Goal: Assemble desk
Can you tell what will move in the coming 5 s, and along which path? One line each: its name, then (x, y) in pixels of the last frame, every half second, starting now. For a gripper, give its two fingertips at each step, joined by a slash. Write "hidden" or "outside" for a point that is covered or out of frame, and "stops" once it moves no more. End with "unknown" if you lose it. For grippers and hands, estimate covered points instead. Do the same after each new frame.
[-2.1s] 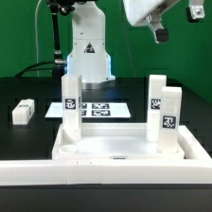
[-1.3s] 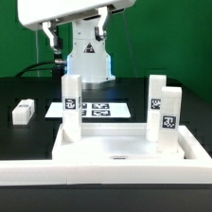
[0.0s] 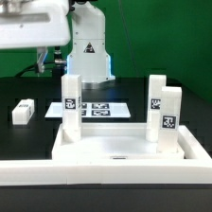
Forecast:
white desk leg: (24, 111) (24, 111) (24, 111) (24, 111) (24, 111) (24, 111) (24, 111) (20, 99) (12, 78) (7, 71) (0, 63)
gripper: outside/(34, 73) outside/(17, 93) outside/(25, 95) outside/(27, 97) (6, 114)/(34, 113) (12, 116)/(28, 115) (14, 116)/(26, 115) (13, 114)/(26, 114) outside/(12, 81) outside/(7, 56) outside

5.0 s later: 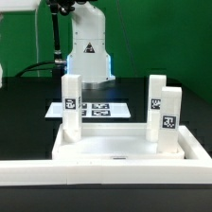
white desk leg: (0, 63) (21, 63) (41, 65) (58, 72) (64, 72) (52, 78) (60, 93) (63, 104) (67, 115) (68, 117) (74, 116)
white desk top with attached legs: (119, 138) (119, 138) (119, 138) (119, 138) (119, 138) (119, 138) (119, 138) (119, 138) (119, 138) (120, 138) (127, 138)
gripper: outside (34, 29)/(54, 29) (25, 32)/(45, 33) (59, 37)/(80, 37) (55, 37)/(77, 37) (41, 43)/(62, 43) (53, 67)/(72, 68) (63, 80)/(82, 80) (58, 86)/(77, 87) (58, 88)/(77, 89) (65, 88)/(84, 89)

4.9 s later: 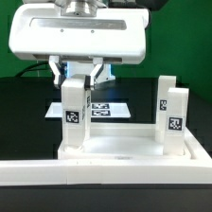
gripper: (65, 88)/(84, 89) (69, 88)/(88, 89) (68, 88)/(88, 89) (57, 87)/(100, 90) (56, 86)/(100, 90) (57, 66)/(101, 61) (58, 77)/(103, 72) (56, 95)/(100, 92) (59, 99)/(96, 97) (64, 99)/(83, 99) (61, 101)/(73, 103)

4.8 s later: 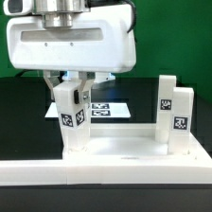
white desk leg: (72, 118) (70, 118) (72, 117) (72, 117) (72, 117) (72, 117) (72, 117) (72, 117) (72, 117) (77, 117) (79, 117)
gripper: (62, 101)/(77, 103) (63, 100)/(70, 102) (69, 98)/(70, 101) (72, 98)/(72, 103) (65, 89)/(90, 97) (55, 94)/(91, 97) (49, 94)/(90, 94) (61, 94)/(77, 94) (65, 94)/(75, 96) (79, 93)/(75, 96) (81, 91)/(85, 100)

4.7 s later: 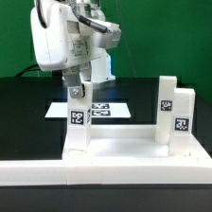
white desk leg: (79, 117) (79, 117) (79, 117) (79, 117) (77, 118) (79, 118) (77, 119) (77, 119) (78, 119) (79, 119) (74, 118)
gripper: (83, 93)/(78, 97) (80, 92)/(94, 101) (69, 93)/(101, 98) (69, 95)/(99, 98) (78, 96)/(90, 99) (90, 99)/(90, 102) (88, 98)/(94, 104) (73, 96)/(100, 99) (65, 99)/(104, 101) (74, 100)/(90, 102) (74, 100)/(77, 102)

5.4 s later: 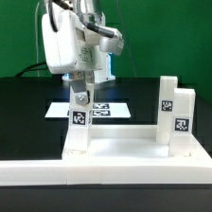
gripper: (88, 101)/(84, 103) (77, 101)/(92, 105) (67, 103)/(95, 104) (62, 102)/(100, 102) (72, 102)/(87, 103) (79, 103)/(79, 106) (81, 102)/(79, 108) (73, 100)/(97, 106) (54, 103)/(95, 103) (65, 103)/(83, 104) (67, 101)/(77, 104)

